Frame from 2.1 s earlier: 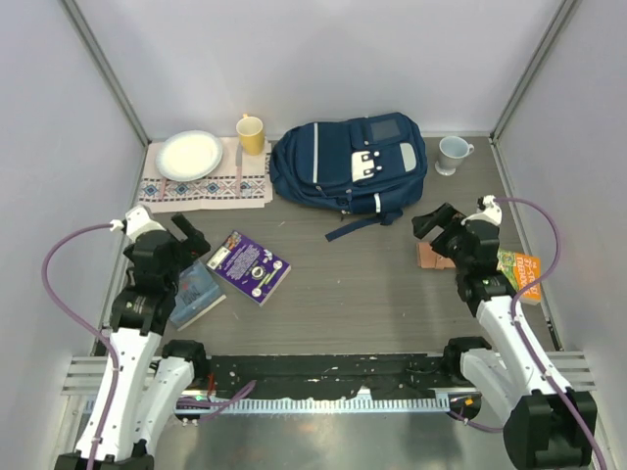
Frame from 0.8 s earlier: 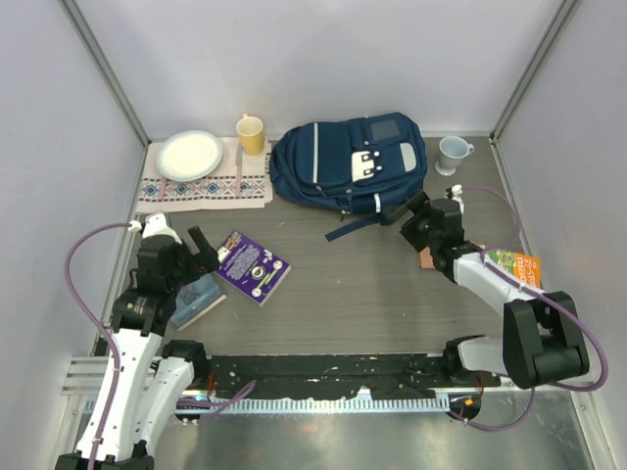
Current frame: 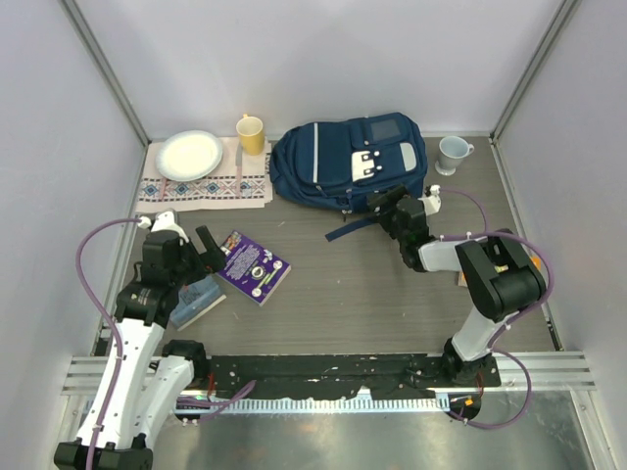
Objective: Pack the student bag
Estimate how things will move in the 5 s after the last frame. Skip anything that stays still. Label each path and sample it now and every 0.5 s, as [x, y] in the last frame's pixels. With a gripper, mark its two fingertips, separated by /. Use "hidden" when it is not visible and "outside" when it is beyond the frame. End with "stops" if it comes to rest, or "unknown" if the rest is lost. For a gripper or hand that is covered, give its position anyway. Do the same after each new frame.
navy blue backpack: [349, 164] [350, 164] [350, 164] [350, 164] [349, 163] [348, 172] [348, 185] [347, 197] [348, 201] [349, 204] [344, 207]
robot's left gripper: [191, 267]/[224, 254] [192, 268]/[225, 254] [192, 267]/[224, 254] [192, 267]/[224, 254] [192, 266]/[224, 253] [207, 260]/[237, 249] [260, 264]/[291, 266] [300, 268]/[333, 275] [299, 259]/[331, 261] [298, 259]/[329, 262] [325, 273]/[354, 280]
robot's right gripper: [370, 196]/[385, 215] [373, 195]/[387, 212] [379, 185]/[391, 203] [382, 188]/[397, 209] [382, 191]/[389, 203] [386, 195]/[386, 196] [390, 201]/[391, 202] [391, 218]/[392, 220] [392, 223]/[392, 224] stops

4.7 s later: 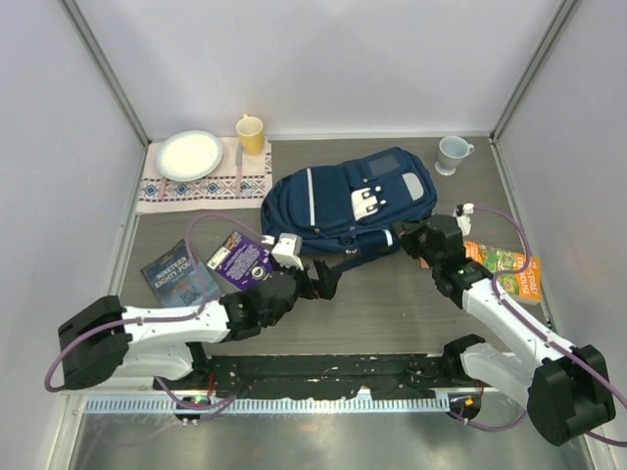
navy blue backpack: [349, 204] [341, 208] [341, 210] [341, 211] [341, 210] [343, 209] [336, 216] [343, 216] [350, 215] stops
purple paperback book: [248, 267] [248, 267] [248, 267] [248, 267] [248, 267] [248, 267] [242, 281] stops
robot's left gripper: [309, 266]/[340, 271] [332, 268]/[361, 275] [335, 258]/[355, 262] [337, 253]/[349, 256] [342, 255]/[342, 255] [323, 267]/[323, 267] [326, 289]/[327, 289] [349, 293]/[349, 293] [366, 286]/[366, 286] stops
robot's right gripper: [392, 226]/[393, 227] [384, 228]/[385, 229] [385, 228]/[385, 229] [385, 228]/[386, 229] [385, 228]/[386, 229] [392, 229]/[392, 230] [393, 222]/[395, 224] [417, 202]/[437, 218] [391, 264]/[403, 281] [384, 255]/[395, 271] [367, 261]/[378, 275]

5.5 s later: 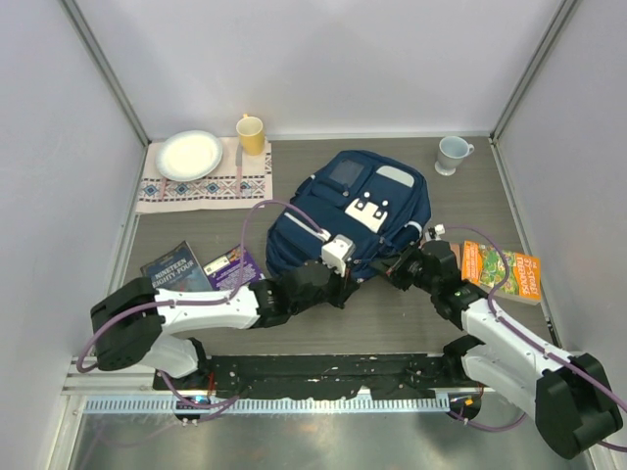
robot's left gripper: [359, 285]/[359, 285] [334, 282]/[334, 282] [316, 288]/[316, 288] [323, 289]/[323, 289] [337, 288]/[337, 288] [361, 284]/[361, 285] [336, 286]/[336, 286] [316, 289]/[317, 289] [343, 283]/[343, 284] [357, 279]/[357, 280] [360, 279]/[361, 279]
robot's right gripper: [372, 265]/[372, 265] [378, 249]/[378, 250] [376, 254]/[377, 254] [379, 248]/[382, 251] [383, 244]/[403, 262] [373, 269]/[384, 287] [380, 267]/[381, 268] [392, 246]/[393, 247] [412, 214]/[435, 227] [383, 257]/[399, 275] [371, 257]/[382, 272]

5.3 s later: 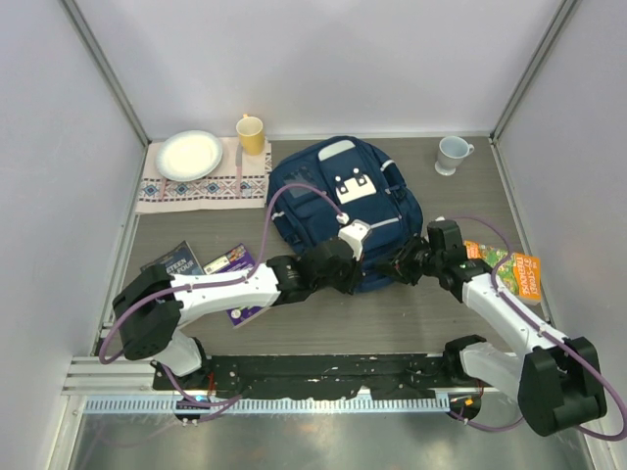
robot's left gripper: [363, 278]/[363, 278] [342, 280]/[342, 280] [300, 259]/[300, 259] [294, 255]/[295, 255] [274, 254]/[297, 258] [255, 255]/[290, 257] [221, 281]/[256, 270] [212, 312]/[243, 294] [228, 305]/[257, 287] [228, 301]/[254, 281] [230, 301]/[255, 281]
robot's right gripper: [375, 266]/[379, 270] [383, 262]/[383, 262] [387, 258]/[387, 258] [386, 257]/[387, 258] [386, 264]/[387, 265] [381, 246]/[397, 260] [336, 257]/[356, 261] [309, 264]/[329, 265] [299, 270]/[318, 270] [281, 278]/[297, 276] [272, 286]/[286, 285]

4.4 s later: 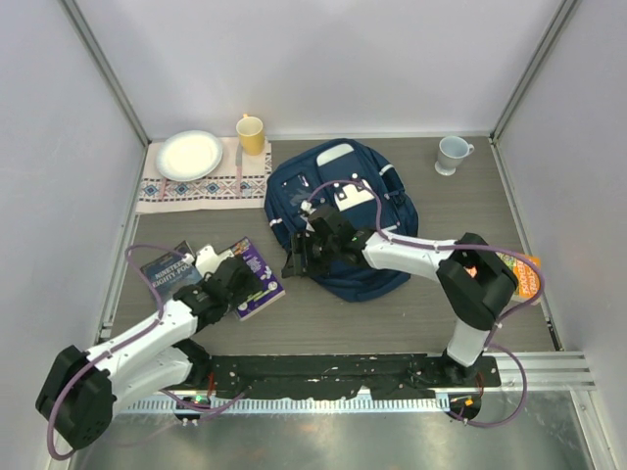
purple paperback book: [247, 278] [248, 276] [252, 268] [258, 255] [263, 242] [289, 241] [311, 243] [317, 250] [308, 253] [299, 255] [287, 249]
robot's left gripper: [228, 300]/[255, 281] [229, 302]/[253, 282] [234, 296]/[257, 277] [229, 297]/[255, 278] [216, 255]/[245, 237] [234, 243]/[263, 229] [264, 253]/[289, 241] [283, 257]/[305, 247] [291, 259]/[312, 249] [296, 248]/[301, 245] [269, 238]/[274, 236]
robot's right gripper: [284, 277]/[301, 276] [273, 285]/[288, 284] [273, 284]/[281, 284] [273, 281]/[276, 281] [279, 254]/[282, 255] [312, 236]/[314, 237] [333, 262]/[336, 264] [342, 269]/[344, 270] [338, 277]/[340, 279] [335, 279]/[338, 281] [331, 257]/[346, 264]

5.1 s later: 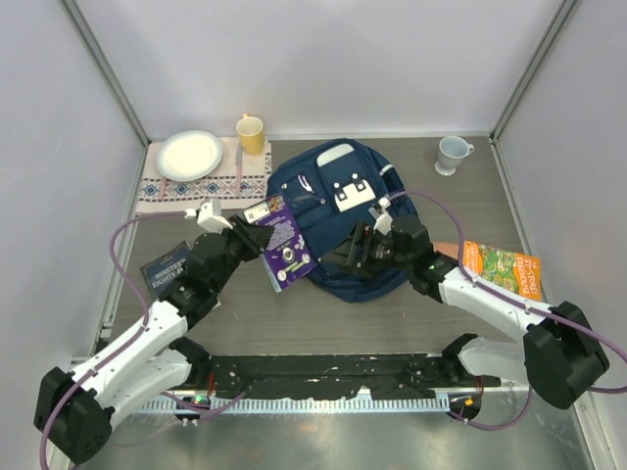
purple paperback book: [280, 241] [284, 222] [285, 216] [285, 212] [286, 213] [291, 214] [291, 213] [293, 213] [325, 209] [395, 203] [434, 216]
robot's left gripper: [266, 229]/[271, 227] [270, 210]/[274, 208] [271, 206]/[274, 203] [270, 204]/[273, 200] [270, 206]/[272, 203] [273, 206]/[275, 202] [273, 205]/[276, 202] [276, 206]/[278, 202] [273, 222]/[291, 209] [292, 229]/[325, 237] [316, 226]/[347, 243]
robot's right gripper: [322, 260]/[336, 268] [299, 253]/[305, 267] [300, 240]/[302, 254] [302, 230]/[301, 243] [303, 227]/[301, 241] [299, 235]/[296, 249] [302, 232]/[299, 245] [306, 224]/[304, 230] [325, 224]/[326, 227] [400, 223]/[405, 227] [432, 231]/[439, 235]

